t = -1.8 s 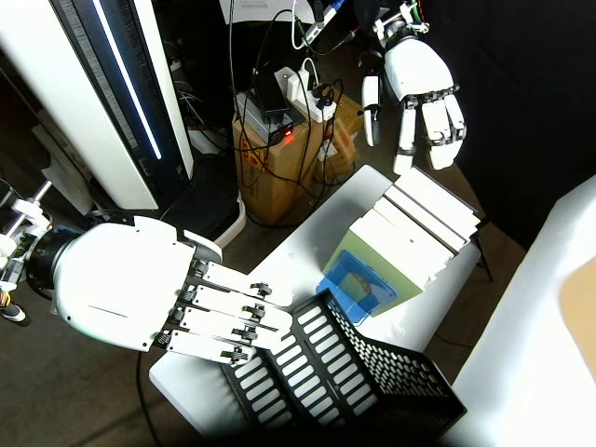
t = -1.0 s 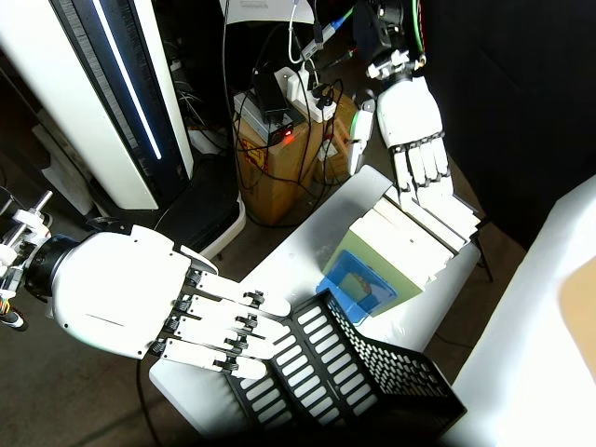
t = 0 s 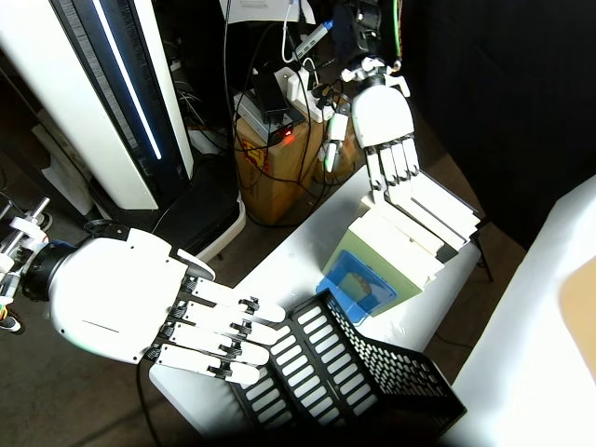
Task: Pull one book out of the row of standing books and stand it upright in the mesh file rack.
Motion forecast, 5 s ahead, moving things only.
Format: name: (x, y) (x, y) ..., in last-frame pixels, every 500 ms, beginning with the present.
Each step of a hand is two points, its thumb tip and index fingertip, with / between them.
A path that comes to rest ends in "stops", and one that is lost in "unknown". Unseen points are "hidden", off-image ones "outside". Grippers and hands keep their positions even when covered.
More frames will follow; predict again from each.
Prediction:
cream paperback book: (395, 232) (383, 225) (371, 218) (359, 210) stops
left robot hand: (214, 278)/(285, 315) (230, 260)/(296, 282) (245, 242)/(307, 250) (261, 223)/(319, 217) (312, 191)/(337, 160) (312, 179)/(365, 154) (313, 182)/(369, 156) (314, 185)/(372, 159) (329, 197)/(384, 163) (326, 197)/(387, 163) (335, 199)/(388, 179)
right robot hand: (329, 170)/(380, 205) (340, 158)/(388, 189) (350, 145)/(396, 173) (361, 132)/(404, 156) (396, 131)/(442, 152) (399, 131)/(445, 153) (401, 128)/(446, 148) (402, 124)/(447, 144) (405, 120)/(447, 141) (409, 118)/(448, 140) (410, 117)/(447, 141)

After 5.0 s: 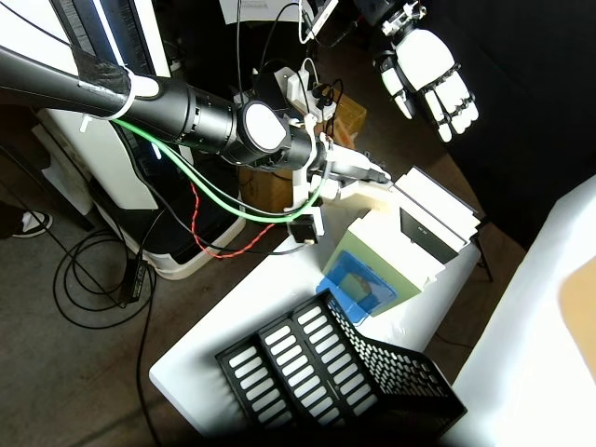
cream paperback book: (359, 210) (359, 212) (359, 213) (358, 214) (356, 215) (356, 215) (357, 216) (366, 209) (376, 201) (386, 193) (369, 208)
left robot hand: (335, 199)/(388, 179) (334, 205)/(388, 180) (333, 210)/(386, 182) (329, 210)/(379, 183) (325, 210)/(372, 184) (324, 208)/(367, 185) (325, 205)/(365, 187) (331, 198)/(373, 177) (337, 192)/(381, 168) (344, 181)/(390, 154) (333, 191)/(383, 169)
right robot hand: (410, 117)/(447, 141) (408, 119)/(446, 142) (407, 121)/(446, 144) (409, 123)/(449, 144) (410, 124)/(452, 145) (409, 128)/(451, 149) (406, 132)/(448, 156) (406, 132)/(448, 156) (407, 132)/(449, 156) (408, 132)/(452, 154) (409, 131)/(453, 154)

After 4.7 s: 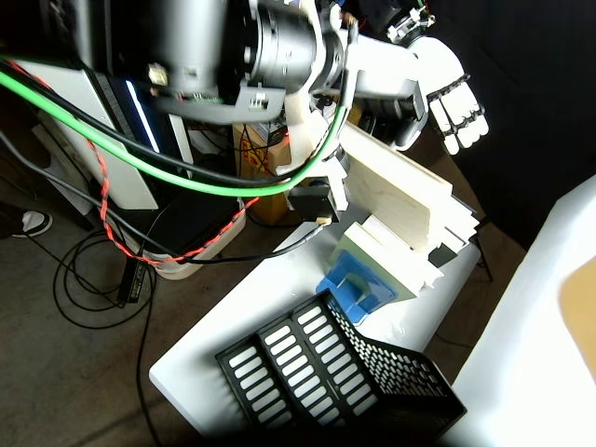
cream paperback book: (389, 189) (355, 221) (320, 253) (314, 284) (348, 313) (375, 343) (381, 360) (378, 368) (372, 371) (363, 366) (355, 365)
left robot hand: (347, 175)/(395, 148) (323, 202)/(375, 184) (299, 230)/(355, 219) (299, 255)/(356, 251) (337, 279)/(388, 276) (364, 314)/(411, 317) (369, 340)/(412, 348) (362, 356)/(404, 365) (356, 365)/(422, 367) (350, 363)/(480, 346) (349, 313)/(500, 313)
right robot hand: (409, 131)/(453, 154) (409, 131)/(453, 154) (409, 131)/(453, 154) (409, 132)/(453, 154) (408, 133)/(451, 156) (408, 136)/(451, 158) (407, 139)/(450, 162) (405, 142)/(449, 165) (403, 145)/(447, 168) stops

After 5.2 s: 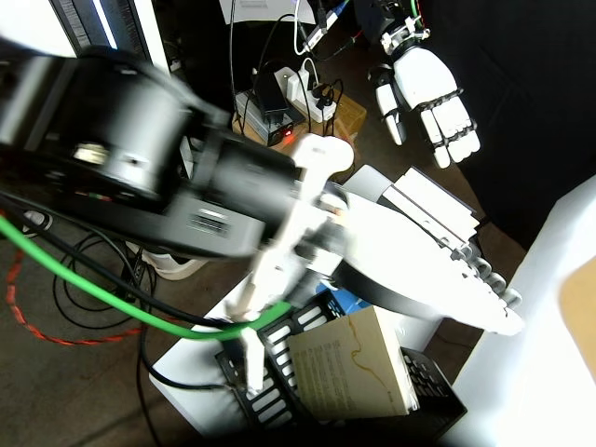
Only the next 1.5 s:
left robot hand: (349, 293)/(508, 300) (326, 257)/(403, 253) (303, 245)/(364, 244) (279, 240)/(342, 245)
right robot hand: (399, 143)/(444, 167) (402, 132)/(457, 148) (396, 126)/(455, 140) (388, 123)/(449, 134)

